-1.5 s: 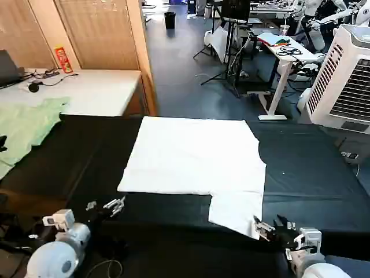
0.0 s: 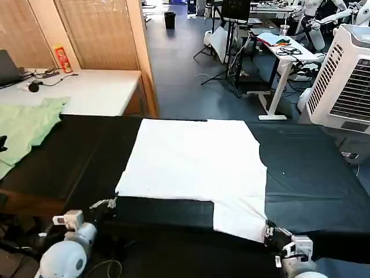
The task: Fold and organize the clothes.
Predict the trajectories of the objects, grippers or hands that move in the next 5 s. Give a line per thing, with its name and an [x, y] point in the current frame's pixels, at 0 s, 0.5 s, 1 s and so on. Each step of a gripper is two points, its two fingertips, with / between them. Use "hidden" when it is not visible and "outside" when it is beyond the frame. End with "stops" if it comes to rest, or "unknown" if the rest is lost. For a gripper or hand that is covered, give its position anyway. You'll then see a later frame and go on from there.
white T-shirt: [202, 166] [199, 161] [196, 156] [193, 153] [193, 152] [193, 152] [193, 152] [193, 155] [193, 166] [192, 179] [192, 180]
robot's left gripper: [119, 193]/[119, 193] [113, 191]/[113, 191] [118, 171]/[118, 171] [123, 155]/[123, 155] [116, 153]/[134, 152] [114, 160]/[132, 160] [122, 168]/[126, 168] [122, 173]/[122, 173] [113, 189]/[113, 189] [96, 203]/[117, 205] [91, 183]/[113, 183]
robot's right gripper: [267, 217]/[268, 217] [264, 198]/[266, 198] [261, 163]/[262, 163] [250, 146]/[251, 146] [244, 149]/[260, 148] [249, 169]/[267, 168] [252, 178]/[263, 177] [260, 180]/[262, 180] [264, 202]/[266, 201] [255, 219]/[276, 216] [258, 181]/[280, 178]

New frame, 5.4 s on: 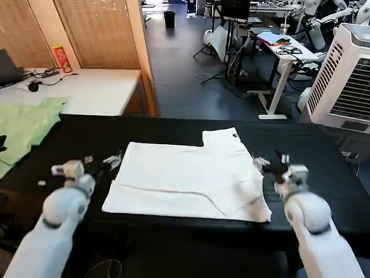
robot's left gripper: [104, 150]/[123, 149] [122, 134]/[138, 132] [128, 142]/[140, 141] [134, 143]/[136, 143] [132, 141]/[134, 141] [125, 138]/[127, 138] [120, 157]/[122, 158] [122, 162]/[124, 163] [123, 164]/[125, 164] [122, 163]/[124, 164] [117, 157]/[119, 158]
robot's right gripper: [251, 142]/[270, 140] [240, 134]/[256, 133] [236, 137]/[251, 136] [239, 140]/[242, 140] [241, 135]/[243, 134] [248, 137]/[250, 137] [235, 154]/[252, 151] [233, 149]/[249, 148] [231, 145]/[243, 144] [236, 145]/[238, 145] [242, 143]/[244, 143]

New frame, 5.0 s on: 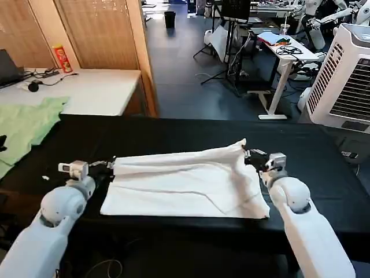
white T-shirt: [189, 185] [185, 190] [185, 193] [185, 194] [185, 194] [185, 194] [184, 194] [188, 192] stops
robot's left gripper: [117, 157]/[119, 158] [113, 161]/[115, 161] [108, 178]/[111, 179] [98, 189]/[118, 191] [97, 174]/[116, 173] [113, 171]/[124, 169] [118, 170]/[118, 170] [115, 165]/[115, 165] [115, 168]/[131, 165] [127, 166]/[127, 166] [124, 163]/[124, 163]
robot's right gripper: [242, 143]/[244, 143] [247, 167]/[250, 167] [252, 176]/[254, 175] [246, 190]/[265, 186] [249, 167]/[268, 166] [240, 160]/[256, 159] [245, 163]/[246, 163] [252, 163]/[253, 163] [249, 164]/[250, 164] [248, 165]/[249, 165] [254, 166]/[255, 167]

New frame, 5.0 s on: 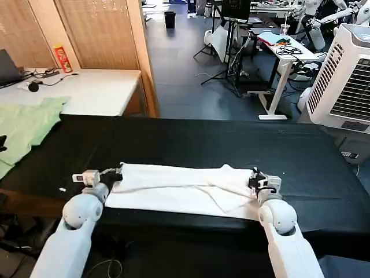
white T-shirt: [188, 191] [189, 191] [189, 191] [189, 191] [186, 190] [169, 187] [159, 185] [161, 185] [165, 185] stops
robot's left gripper: [124, 163]/[124, 163] [111, 159]/[129, 159] [108, 169]/[126, 167] [115, 182]/[131, 179] [126, 183]/[126, 183] [105, 168]/[105, 168] [85, 163]/[85, 163] [155, 169]/[155, 169] [182, 173]/[182, 173] [183, 176]/[202, 176] [183, 161]/[202, 162]
robot's right gripper: [254, 166]/[255, 167] [247, 164]/[265, 165] [255, 165]/[275, 165] [254, 165]/[274, 166] [252, 164]/[273, 164] [252, 163]/[273, 164] [250, 166]/[271, 166] [257, 170]/[278, 170] [254, 174]/[275, 173] [250, 176]/[271, 175] [228, 176]/[247, 172]

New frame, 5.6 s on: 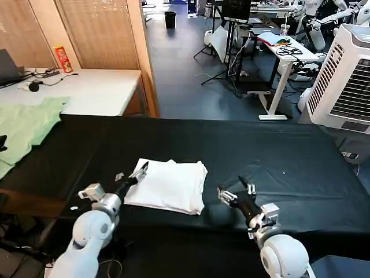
white T-shirt: [167, 186] [167, 186] [163, 185] [106, 167] [106, 156] [133, 171] [151, 177] [163, 178] [172, 179] stops
robot's left gripper: [136, 163]/[151, 160] [137, 172]/[142, 169] [136, 173]/[136, 173] [95, 155]/[95, 155] [96, 139]/[96, 139] [161, 160]/[180, 162] [153, 151]/[173, 154] [141, 152]/[163, 155] [128, 159]/[150, 162] [123, 164]/[145, 167] [115, 189]/[137, 191]
robot's right gripper: [218, 178]/[237, 173] [218, 178]/[238, 174] [218, 178]/[238, 174] [224, 177]/[244, 173] [223, 180]/[243, 176] [210, 186]/[229, 182] [182, 185]/[199, 182] [176, 185]/[177, 184] [197, 183]/[213, 180] [218, 175]/[236, 168] [240, 185]/[262, 180]

